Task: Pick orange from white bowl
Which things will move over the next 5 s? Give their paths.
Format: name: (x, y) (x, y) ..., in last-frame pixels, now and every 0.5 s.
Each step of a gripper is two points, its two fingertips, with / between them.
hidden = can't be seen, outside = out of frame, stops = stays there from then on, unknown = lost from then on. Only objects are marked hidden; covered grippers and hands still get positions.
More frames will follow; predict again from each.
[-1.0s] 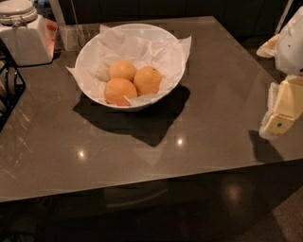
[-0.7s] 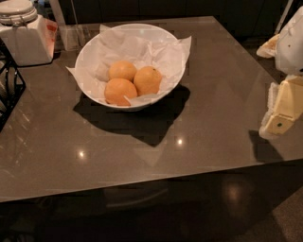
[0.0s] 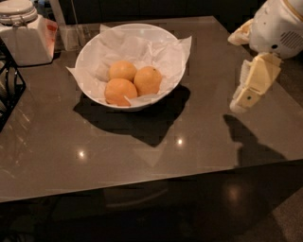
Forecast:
robot gripper: (236, 109)/(230, 40) (215, 83)/(210, 21) (205, 79)/(202, 19) (189, 75)/(189, 18) (176, 70)/(175, 17) (166, 75)/(165, 22) (152, 80)/(148, 33) (148, 79)/(145, 41) (146, 84)/(143, 42) (143, 89)/(141, 51) (144, 92)/(142, 58)

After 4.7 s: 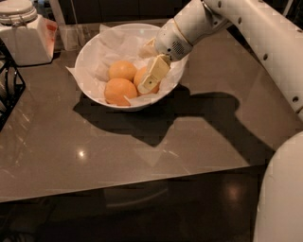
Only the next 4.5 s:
orange: (148, 81) (148, 81) (148, 81) (149, 81) (150, 81) (150, 82) (154, 71) (159, 55) (163, 37) (169, 35)
robot gripper: (142, 90)/(140, 54) (145, 93)/(142, 60) (145, 94)/(144, 64) (144, 94)/(145, 67) (144, 93)/(146, 70) (144, 93)/(147, 71) (148, 83)/(151, 59) (154, 67)/(156, 40) (159, 51)/(159, 21) (164, 49)/(164, 17)

